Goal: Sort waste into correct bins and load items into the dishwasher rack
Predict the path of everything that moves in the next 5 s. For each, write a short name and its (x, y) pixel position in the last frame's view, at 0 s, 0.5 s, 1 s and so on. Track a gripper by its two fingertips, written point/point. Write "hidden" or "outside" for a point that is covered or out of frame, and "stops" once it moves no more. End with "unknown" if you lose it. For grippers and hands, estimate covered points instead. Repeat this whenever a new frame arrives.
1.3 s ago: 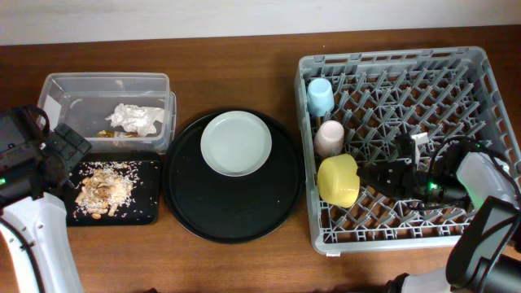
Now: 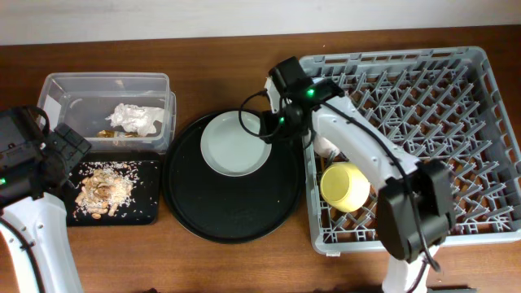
pale grey plate: (236, 143) (236, 143) (234, 144) (224, 146) (223, 146) (326, 55) (371, 69) (374, 74) (370, 78) (367, 83) (365, 86)
right gripper: (264, 116)/(265, 141) (257, 126)/(260, 146) (254, 129)/(258, 148) (247, 136)/(251, 156) (246, 133)/(250, 152) (339, 51)/(351, 58) (378, 53)/(390, 60) (379, 62)/(400, 65) (383, 96)/(421, 94) (387, 130)/(442, 123) (376, 162)/(432, 153)

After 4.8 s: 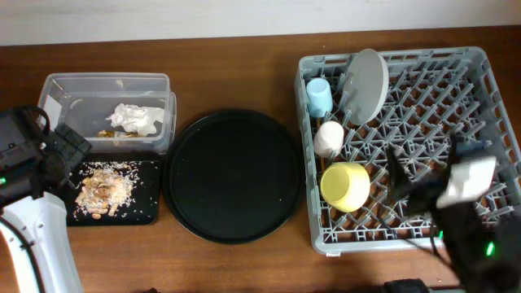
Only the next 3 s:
left gripper: (88, 146)/(72, 188) (88, 146)/(72, 188) (89, 154)/(86, 189) (101, 184)/(149, 191) (126, 190)/(166, 191) (126, 189)/(168, 192) (125, 188)/(170, 192)
right gripper: (390, 150)/(454, 140) (355, 181)/(400, 173) stops

